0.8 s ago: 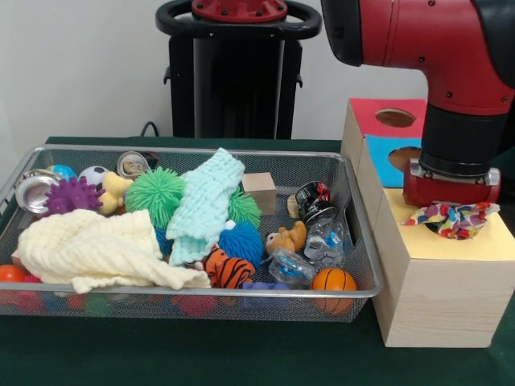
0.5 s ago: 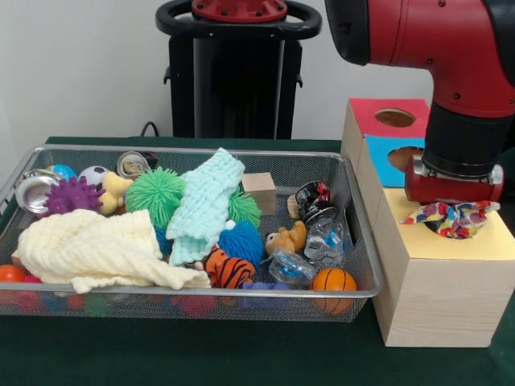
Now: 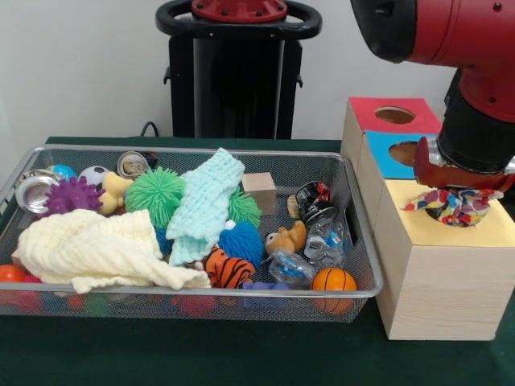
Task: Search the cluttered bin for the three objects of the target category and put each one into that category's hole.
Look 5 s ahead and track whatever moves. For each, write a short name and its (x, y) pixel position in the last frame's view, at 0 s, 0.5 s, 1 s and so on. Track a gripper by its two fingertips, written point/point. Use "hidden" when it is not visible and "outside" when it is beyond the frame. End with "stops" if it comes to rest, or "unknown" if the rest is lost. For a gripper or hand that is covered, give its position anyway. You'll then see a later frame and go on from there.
colorful polka-dot cloth: (455, 206) (456, 213) (455, 216) stops
gripper: (431, 219)/(431, 219) (442, 220)/(429, 218) (472, 198)/(445, 196) (493, 185)/(458, 183) (495, 184)/(460, 181) (479, 185)/(479, 185) (483, 193)/(483, 193) (474, 205)/(474, 205) (464, 258)/(464, 258) (453, 270)/(453, 270) (455, 266)/(455, 266)

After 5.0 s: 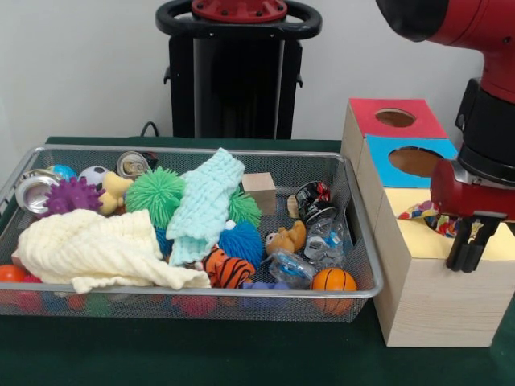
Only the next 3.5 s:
gripper: (453, 269)/(453, 269) (457, 251)/(457, 251) (453, 211)/(453, 211) (454, 196)/(454, 196) (453, 205)/(453, 205) (452, 254)/(452, 254) stops

